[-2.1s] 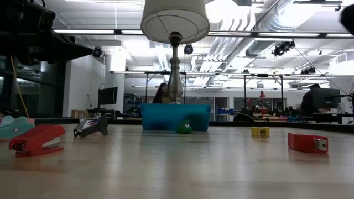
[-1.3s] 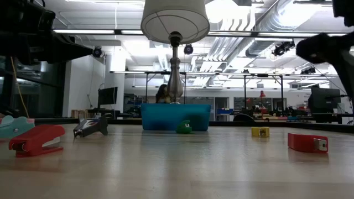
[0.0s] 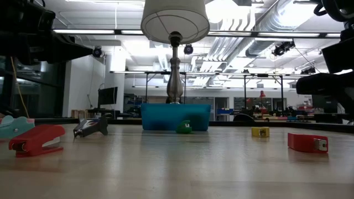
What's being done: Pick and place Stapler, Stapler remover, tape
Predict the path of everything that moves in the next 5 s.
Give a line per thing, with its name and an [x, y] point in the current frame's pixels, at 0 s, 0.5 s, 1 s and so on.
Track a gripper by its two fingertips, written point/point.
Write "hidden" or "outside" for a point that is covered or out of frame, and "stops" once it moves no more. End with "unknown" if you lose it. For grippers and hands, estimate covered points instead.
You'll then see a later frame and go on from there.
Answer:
robot's right gripper: outside outside outside outside outside outside outside outside outside outside [293, 88]/[262, 82]

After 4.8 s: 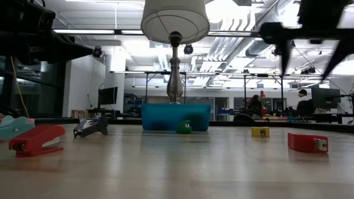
yellow tape dispenser: [261, 132] [261, 132] [261, 132] [261, 132] [261, 132] [261, 132] [262, 132] [265, 132] stops
robot's right gripper: [318, 84]/[282, 78] [277, 107]/[247, 101] [274, 118]/[245, 113] [273, 129]/[243, 124] [275, 138]/[246, 135] [274, 138]/[246, 135] [273, 138]/[250, 135] [275, 138]/[256, 136] [278, 138]/[259, 137] [279, 137]/[260, 137] [276, 137]/[263, 137]

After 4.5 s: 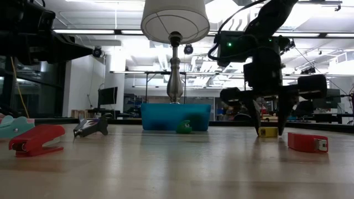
yellow tape dispenser: [268, 132] [266, 132] [253, 129] [226, 119] [205, 108] [189, 94] [169, 66] [157, 41] [151, 31] [149, 28] [147, 19]
robot's left gripper: [91, 53]/[91, 53] [91, 53]/[91, 53] [91, 53]/[91, 53] [91, 53]/[91, 53] [91, 53]/[91, 53] [94, 41]/[94, 41] [93, 25]/[93, 25] [110, 15]/[110, 15] [140, 20]/[140, 19] [145, 24]/[142, 16] [145, 21]/[142, 11]
robot's right gripper: [279, 137]/[260, 137] [276, 137]/[263, 137] [259, 135]/[248, 134] [231, 125]/[224, 125] [205, 111]/[202, 113] [190, 100]/[189, 103] [162, 62]/[163, 66] [151, 38]/[152, 42] [147, 28]/[149, 32] [146, 26]/[148, 30] [143, 18]/[144, 21]

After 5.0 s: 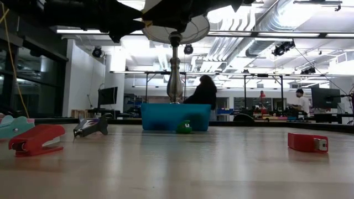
yellow tape dispenser: [147, 19] [146, 19] [146, 18] [147, 18] [145, 21] [144, 25] [133, 27] [85, 20] hidden hidden hidden
robot's left gripper: [145, 21]/[142, 11] [146, 17]/[142, 6] [146, 17]/[143, 8] [145, 15]/[144, 10] [145, 13]/[144, 11] [145, 16]/[144, 14] [138, 25]/[137, 23] [91, 14]/[87, 9] [17, 14]/[8, 5] outside outside
robot's right gripper: [143, 18]/[144, 21] [142, 17]/[144, 21] [142, 17]/[144, 20] [142, 17]/[144, 20] [142, 17]/[144, 21] [143, 21]/[147, 27] [158, 48]/[162, 54] [170, 62]/[173, 67] [175, 67]/[178, 71] [177, 68]/[179, 72] [179, 70]/[181, 74]

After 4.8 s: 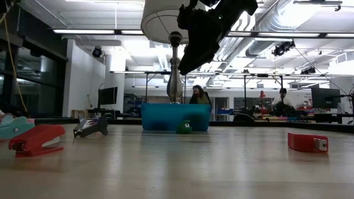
robot's right gripper: [179, 70]/[181, 73] [183, 72]/[184, 76] [210, 86]/[213, 91] [222, 86]/[232, 93] [252, 90]/[268, 93] [287, 85]/[312, 90] [291, 117]/[324, 122] [285, 140]/[319, 144] [288, 150]/[325, 155] [292, 154]/[328, 158] [307, 158]/[332, 160]

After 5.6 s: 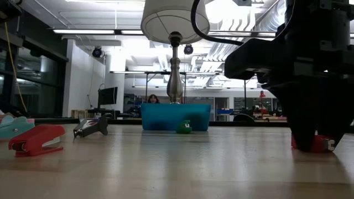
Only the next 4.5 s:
small red stapler: [313, 143] [251, 98] [190, 54] hidden hidden hidden hidden hidden hidden hidden
robot's right gripper: [313, 159]/[334, 161] [316, 155]/[329, 156] [194, 68]/[202, 75] outside outside outside outside outside outside outside

